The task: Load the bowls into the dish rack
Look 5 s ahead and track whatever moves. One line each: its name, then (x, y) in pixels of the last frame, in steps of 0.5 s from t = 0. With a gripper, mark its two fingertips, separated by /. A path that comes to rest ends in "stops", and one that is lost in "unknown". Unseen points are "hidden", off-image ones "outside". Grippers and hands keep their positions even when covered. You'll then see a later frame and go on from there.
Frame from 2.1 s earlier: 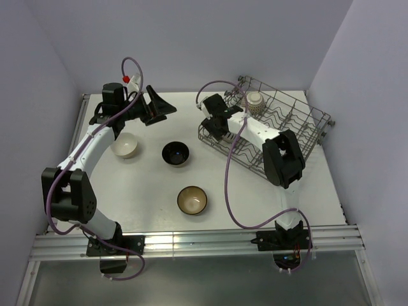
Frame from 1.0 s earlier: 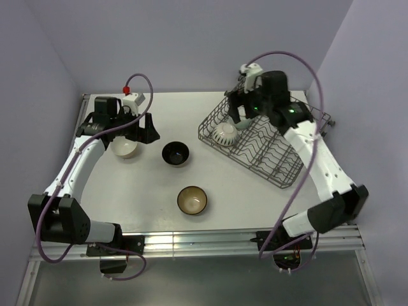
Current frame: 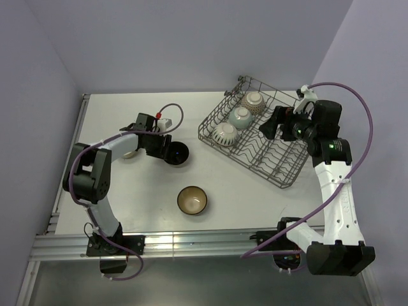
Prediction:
tan bowl with black interior: (175, 154) (179, 145) (194, 126) (223, 120) (236, 122) (238, 123) (241, 123) (252, 122) (284, 121) (300, 120) (308, 118)
robot's left gripper: (163, 156)/(171, 158) (170, 157)/(170, 157) (188, 117)/(189, 117) (224, 123)/(225, 123) (238, 126)/(238, 125) (239, 126)/(239, 126) (238, 128)/(240, 126) (227, 129)/(234, 126) (214, 125)/(223, 124) (191, 121)/(200, 119) (180, 117)/(187, 114)
robot's right gripper: (261, 127)/(280, 127) (259, 124)/(277, 127) (255, 112)/(269, 116) (253, 119)/(266, 123) (241, 122)/(253, 127) (239, 124)/(249, 128) (239, 124)/(249, 128) (249, 119)/(260, 124) (279, 121)/(294, 122) (294, 122)/(309, 116) (300, 121)/(315, 114)

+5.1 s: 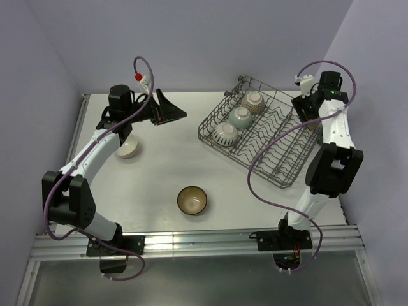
tan bowl with black interior: (309, 117) (303, 118) (300, 122) (301, 123) (300, 125) (302, 126) (302, 126) (302, 126) (302, 126) (302, 126) hidden
dark patterned bowl with tan interior: (192, 200) (192, 200) (192, 200) (192, 200) (192, 200) (192, 200) (192, 200) (192, 200) (192, 200) (190, 195) (207, 166)
robot's left gripper: (179, 117)/(186, 114) (173, 115)/(180, 110) (172, 116)/(178, 111) (171, 117)/(177, 111) (171, 117)/(177, 111) (170, 119)/(177, 113) (160, 126)/(171, 126) (168, 164)/(178, 175) (177, 179)/(185, 191) (186, 189)/(189, 193) (200, 174)/(200, 174)
robot's right gripper: (301, 120)/(316, 112) (298, 119)/(311, 109) (296, 127)/(308, 117) (299, 126)/(310, 115) (299, 129)/(310, 117) (296, 132)/(310, 117) (294, 123)/(312, 109) (275, 107)/(298, 99) (266, 121)/(288, 115) (265, 126)/(286, 121) (257, 129)/(276, 128)

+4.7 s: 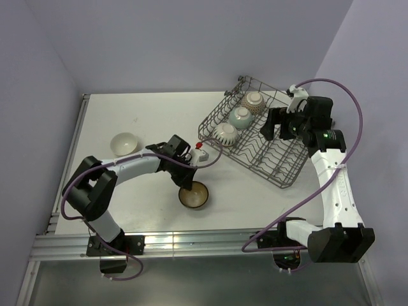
dark patterned bowl with tan interior: (193, 194) (219, 140) (231, 121) (240, 116) (243, 116) (242, 119) (244, 122) (254, 128) (272, 135) (291, 139) (301, 137)
robot's left gripper: (191, 188)/(191, 188) (217, 137)/(217, 137) (229, 116)/(229, 116) (238, 117)/(239, 117) (241, 116)/(241, 116) (240, 121)/(240, 120) (238, 123)/(243, 121) (234, 127)/(244, 123) (230, 128)/(240, 127) (213, 122)/(223, 120) (210, 122)/(221, 120)
robot's right gripper: (261, 130)/(282, 127) (255, 126)/(271, 127) (256, 119)/(268, 124) (247, 119)/(256, 128) (245, 116)/(253, 124) (245, 120)/(252, 127) (246, 122)/(253, 129) (256, 126)/(265, 134) (271, 134)/(284, 138) (286, 137)/(301, 139) (296, 135)/(312, 135)

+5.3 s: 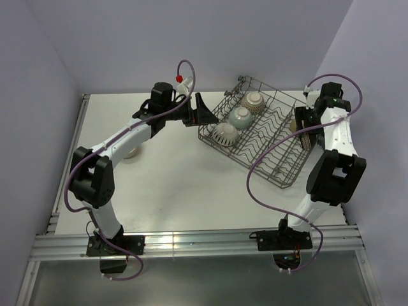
dark patterned bowl with tan interior: (307, 136) (307, 135) (304, 134) (302, 134) (299, 137) (297, 138) (295, 141) stops
robot's left gripper: (208, 123)/(218, 121) (206, 122)/(217, 120) (205, 123)/(216, 120) (205, 123)/(215, 120) (204, 123)/(214, 120) (204, 123)/(214, 120) (202, 124)/(212, 121) (189, 124)/(200, 120) (110, 122)/(126, 117) (101, 143)/(117, 138) (113, 149)/(122, 146)
robot's right gripper: (298, 135)/(314, 133) (295, 135)/(311, 131) (294, 134)/(310, 127) (290, 136)/(305, 128) (289, 140)/(303, 131) (288, 140)/(303, 131) (284, 144)/(301, 133) (285, 142)/(303, 132) (288, 108)/(311, 100) (279, 94)/(303, 90) (262, 121)/(283, 119)

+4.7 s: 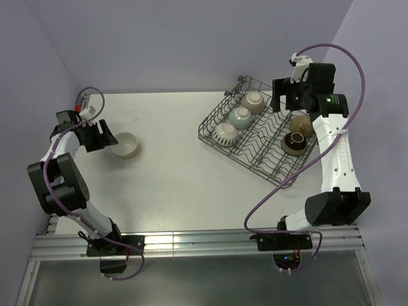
beige bowl with white interior: (125, 145) (136, 143) (167, 128) (217, 114) (246, 123) (252, 129) (253, 131) (253, 132) (257, 135) (270, 140) (285, 144)
robot's left gripper: (104, 147)/(117, 142) (122, 148)/(125, 147) (158, 131)/(159, 131) (222, 107)/(223, 107) (246, 127)/(247, 127) (252, 133)/(252, 133) (253, 135)/(253, 134) (252, 136)/(253, 135) (252, 140)/(256, 138) (244, 144)/(253, 140) (195, 108)/(206, 106)
robot's right gripper: (272, 104)/(295, 100) (260, 123)/(281, 122) (254, 130)/(271, 131) (265, 127)/(279, 131) (264, 128)/(275, 136) (254, 129)/(266, 137) (254, 130)/(265, 138) (254, 131)/(264, 138) (256, 133)/(267, 140) (268, 138)/(282, 143) (280, 141)/(297, 141)

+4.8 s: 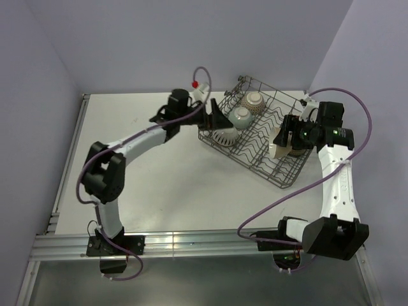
beige bowl with white interior: (280, 143) (292, 145) (293, 150) (291, 156) (288, 158) (286, 159) (282, 161) stops
robot's left gripper: (222, 127)/(233, 125) (176, 115)/(188, 113) (166, 119)/(178, 114) (164, 120)/(175, 114) (162, 123)/(173, 116) (160, 123)/(172, 116) (160, 123)/(172, 116) (158, 124)/(170, 118) (144, 125)/(157, 120) (129, 143)/(147, 146) (123, 157)/(143, 161)
robot's right gripper: (275, 141)/(291, 143) (286, 143)/(304, 140) (283, 152)/(300, 146) (280, 157)/(296, 149) (280, 158)/(295, 148) (279, 159)/(293, 150) (276, 161)/(293, 151) (272, 164)/(291, 153) (265, 142)/(286, 133) (253, 154)/(273, 147) (252, 164)/(272, 157)

